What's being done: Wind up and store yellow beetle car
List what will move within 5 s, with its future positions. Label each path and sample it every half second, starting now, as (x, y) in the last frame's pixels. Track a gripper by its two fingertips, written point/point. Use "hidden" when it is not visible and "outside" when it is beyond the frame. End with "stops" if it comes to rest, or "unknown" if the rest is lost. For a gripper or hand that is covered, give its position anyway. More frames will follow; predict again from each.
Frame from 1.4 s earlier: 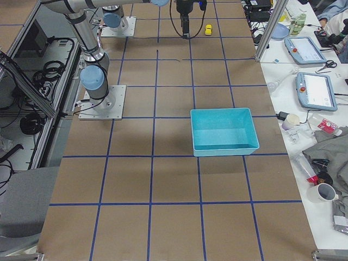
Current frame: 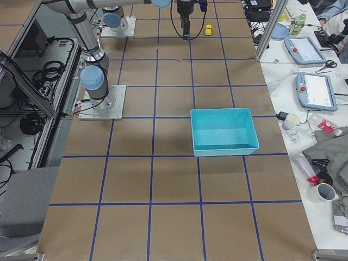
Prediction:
robot's left gripper: outside outside outside outside outside outside outside/(209, 3) (202, 8)/(212, 12) (200, 18)/(211, 20) (201, 24)/(212, 26) (203, 27)/(214, 28)

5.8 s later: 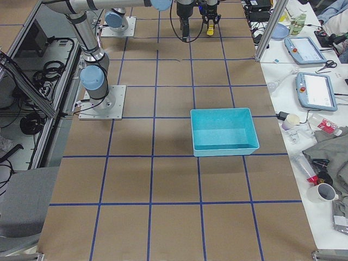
yellow beetle toy car: (210, 30) (212, 33) (211, 36) (209, 39) (208, 42) (208, 38) (209, 33) (207, 29) (206, 24) (204, 20) (203, 20)
robot's left gripper: (208, 30)/(214, 30) (210, 30)/(215, 30) (207, 40)/(213, 39) (205, 43)/(211, 42) (205, 42)/(210, 42) (206, 38)/(211, 37) (206, 33)/(211, 33) (205, 29)/(210, 29) (204, 25)/(209, 25) (202, 21)/(207, 21) (201, 18)/(209, 18)

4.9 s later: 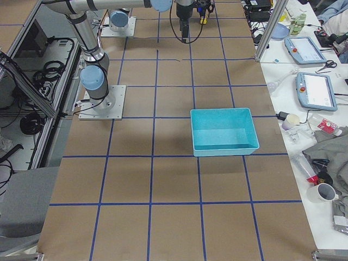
yellow beetle toy car: (203, 19) (202, 28) (201, 36) (199, 52) (198, 64) stops
robot's left gripper: (202, 19)/(208, 19) (201, 15)/(212, 15) (201, 9)/(211, 11) outside/(210, 1) outside outside outside outside outside stops
robot's right gripper: (182, 31)/(184, 42) (182, 32)/(184, 42) (182, 32)/(183, 42) (182, 32)/(183, 42) (182, 32)/(183, 42) (185, 29)/(188, 40) (190, 36)/(194, 47) (195, 39)/(205, 47) (189, 50)/(201, 54) (188, 59)/(201, 60) (192, 61)/(205, 61)

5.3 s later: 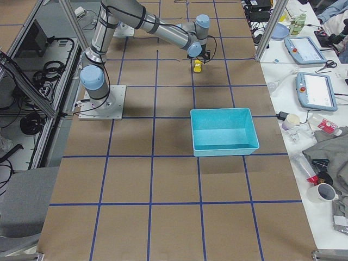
yellow beetle toy car: (198, 66) (201, 67) (205, 68) (208, 72) (212, 94) (214, 117) (214, 129) (216, 132) (216, 133) stops
robot's right gripper: (192, 62)/(204, 64) (194, 64)/(201, 64) (198, 61)/(204, 62) (204, 70)/(211, 70) (208, 95)/(214, 91) (210, 120)/(213, 114) (211, 133)/(212, 126) (214, 136)/(214, 129) (215, 136)/(215, 129) (215, 137)/(215, 130) (215, 138)/(215, 124)

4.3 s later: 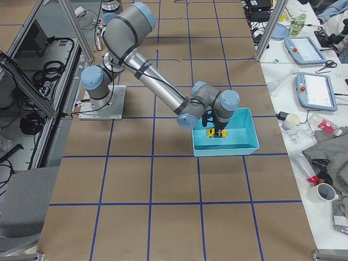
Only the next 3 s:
robot's right gripper: (215, 136)/(215, 129) (214, 138)/(214, 127) (214, 126)/(216, 114) (211, 97)/(217, 89) (202, 66)/(213, 63) (200, 48)/(213, 49) (200, 40)/(210, 47)

